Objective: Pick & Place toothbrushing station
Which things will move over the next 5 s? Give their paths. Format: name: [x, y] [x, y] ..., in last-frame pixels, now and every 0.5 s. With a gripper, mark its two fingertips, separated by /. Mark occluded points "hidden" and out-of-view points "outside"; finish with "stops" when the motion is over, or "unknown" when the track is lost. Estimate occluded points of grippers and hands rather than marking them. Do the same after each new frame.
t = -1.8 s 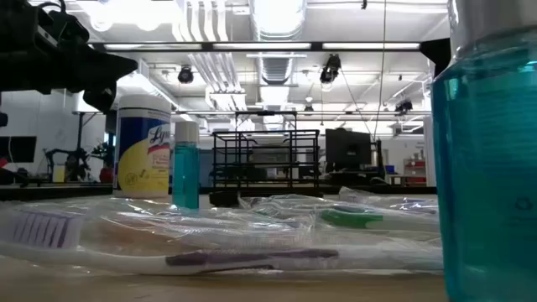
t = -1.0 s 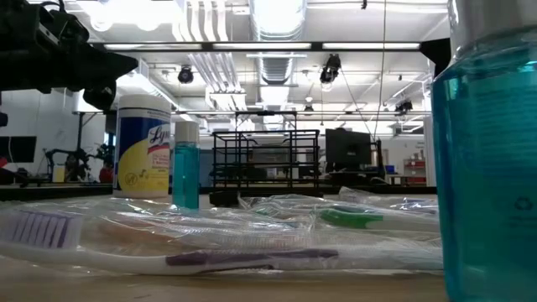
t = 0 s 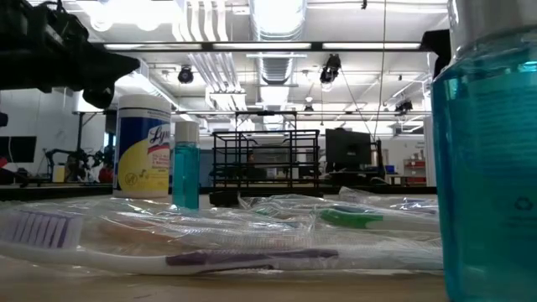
robot's left gripper: [135, 66]/[134, 65] [137, 70]/[136, 69] [136, 61]/[136, 61] [137, 63]/[137, 63] [137, 64]/[137, 63] [137, 71]/[137, 70] [134, 54]/[133, 54] [145, 33]/[141, 28] [181, 34]/[158, 16] [192, 71]/[155, 56] [202, 118]/[164, 111]
robot's right gripper: [424, 37]/[423, 37] [422, 40]/[422, 40] [421, 41]/[421, 41] [420, 52]/[420, 52] [418, 63]/[417, 63] [413, 67]/[413, 67] stops

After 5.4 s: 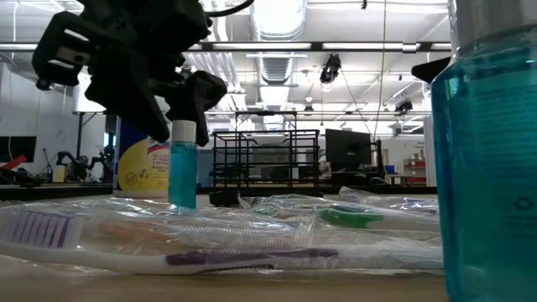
small blue mouthwash bottle: [183, 165] [183, 165] [198, 93] [180, 72] [153, 67] [142, 71] [143, 51] [192, 60] [253, 79] [262, 103] [259, 125]
robot's left gripper: [204, 135]/[168, 131] [199, 134]/[182, 132] [205, 66]/[191, 62] [172, 13]/[162, 5] [140, 41]/[130, 33] [131, 61]/[122, 55] [131, 54]/[122, 47] [180, 0]/outside [254, 48]/[255, 44] [267, 80]/[268, 78] [262, 98]/[263, 96]

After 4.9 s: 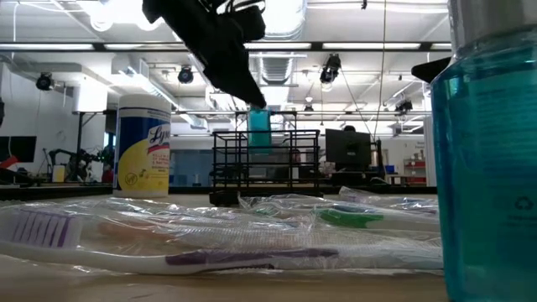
small blue mouthwash bottle: [259, 123] [259, 133] [259, 144] [261, 148] [262, 148] [264, 148] stops
robot's left gripper: [260, 100]/[261, 98] [261, 106]/[261, 104] [258, 120]/[257, 118] [263, 127]/[263, 126] [263, 128]/[263, 126] [265, 118]/[263, 116] [270, 129]/[268, 128] [270, 136]/[268, 134] [270, 138]/[267, 137] [272, 137]/[270, 135] [267, 132]/[265, 132]

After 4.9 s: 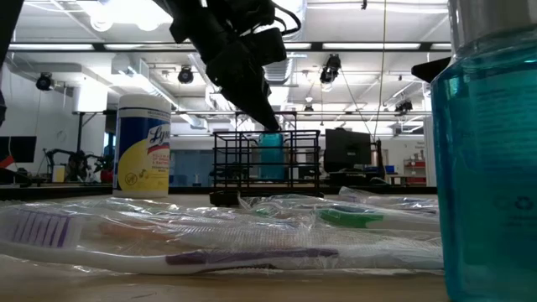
small blue mouthwash bottle: [272, 148] [259, 152] [259, 162] stops
robot's left gripper: [272, 131]/[270, 130] [264, 130]/[264, 129] [264, 143]/[264, 143] [265, 143]/[263, 141] [272, 121]/[269, 117] [251, 21]/[248, 14] outside [162, 44]/[162, 44] [154, 92]/[154, 92] stops
robot's right gripper: [412, 70]/[412, 70] [412, 70]/[412, 70] [412, 69]/[412, 69] [412, 70]/[412, 70] [412, 70]/[412, 70] [412, 70]/[412, 70] [412, 68]/[412, 68] [412, 69]/[412, 69] [412, 68]/[412, 69] [415, 1]/[415, 1] outside

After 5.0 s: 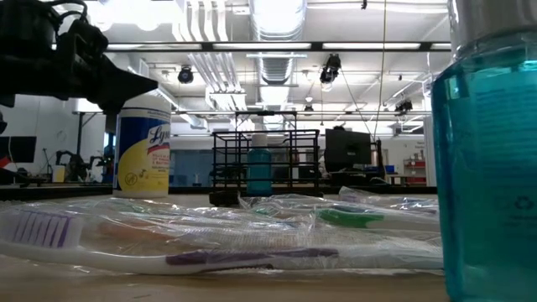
small blue mouthwash bottle: [493, 153] [493, 153] [493, 153] [493, 153] [493, 153] [493, 153] [493, 153] [493, 153] [493, 153] [483, 92] hidden
robot's left gripper: [154, 91]/[154, 90] [153, 99]/[153, 99] [151, 106]/[151, 106] stops
robot's right gripper: outside outside outside outside outside outside/[451, 22] outside/[456, 53] outside/[455, 54] outside/[467, 43] outside outside

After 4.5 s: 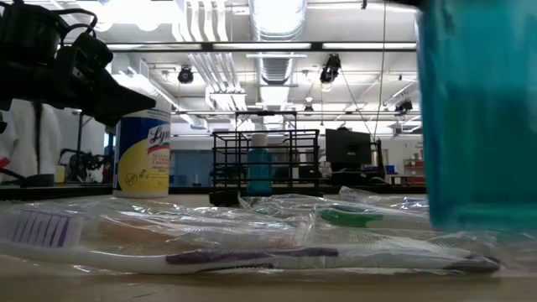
small blue mouthwash bottle: [483, 92] hidden hidden hidden hidden [403, 48] [404, 63] [415, 54] [385, 2] [323, 2] [306, 32]
robot's left gripper: [151, 108]/[150, 107] [151, 108]/[151, 107] [151, 108]/[151, 108] [151, 108]/[151, 108] [152, 105]/[152, 105] [155, 94]/[155, 94] [157, 84]/[157, 83] [158, 84]/[157, 84] [157, 86]/[157, 86] [157, 88]/[157, 87] [156, 94]/[156, 94]
robot's right gripper: outside outside outside outside outside [427, 28]/[422, 35] [432, 44]/[426, 51] [443, 37]/[437, 44] outside outside [292, 10]/[289, 15]

